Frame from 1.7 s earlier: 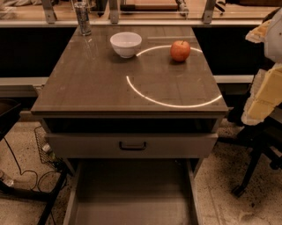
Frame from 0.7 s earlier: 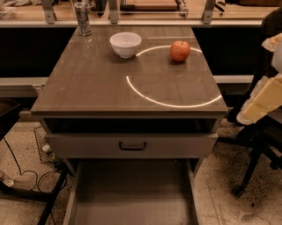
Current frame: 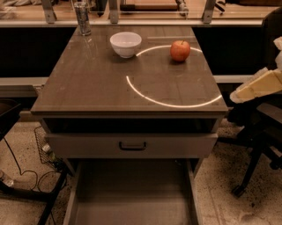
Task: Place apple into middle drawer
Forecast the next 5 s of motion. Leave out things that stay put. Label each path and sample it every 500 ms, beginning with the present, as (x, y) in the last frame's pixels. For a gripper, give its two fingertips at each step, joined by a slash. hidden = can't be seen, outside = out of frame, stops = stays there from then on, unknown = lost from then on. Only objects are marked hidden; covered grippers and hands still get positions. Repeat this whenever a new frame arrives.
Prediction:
robot gripper with yellow fingers: (233, 98)/(275, 42) (229, 88)/(273, 37) (225, 79)/(271, 32) (218, 70)/(261, 28) (203, 60)/(234, 26) (197, 54)/(226, 24) (191, 50)/(218, 23) (186, 47)/(214, 21) (182, 50)/(211, 27) (177, 55)/(204, 34) (173, 56)/(198, 37)

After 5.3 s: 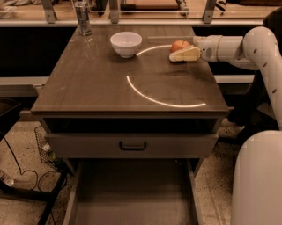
red apple: (180, 51) (181, 51) (179, 51) (176, 52) (175, 52) (177, 48) (184, 45) (191, 59) (196, 85) (191, 123) (187, 155)
robot gripper with yellow fingers: (171, 58)/(194, 39) (169, 60)/(187, 44) (168, 58)/(179, 45) (167, 56)/(175, 46) (166, 56)/(173, 47) (168, 53)/(176, 42) (173, 52)/(185, 38) (178, 69)/(191, 49) (182, 96)/(197, 73) (178, 134)/(194, 109) (175, 167)/(189, 142)

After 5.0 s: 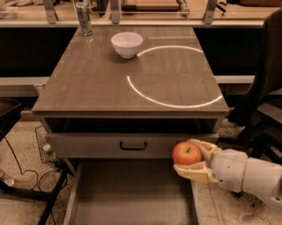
red apple: (187, 155) (179, 167) (174, 170) (160, 176) (150, 181) (144, 181) (138, 181) (132, 180) (126, 181) (122, 184) (119, 189)
robot gripper with yellow fingers: (175, 167)/(189, 142) (168, 179)/(181, 153) (163, 181)/(175, 156) (151, 188)/(162, 164) (141, 192)/(151, 169) (136, 192)/(145, 169) (131, 192)/(139, 170) (126, 191)/(133, 170) (121, 192)/(126, 171) (117, 194)/(122, 173) (115, 199)/(119, 178)

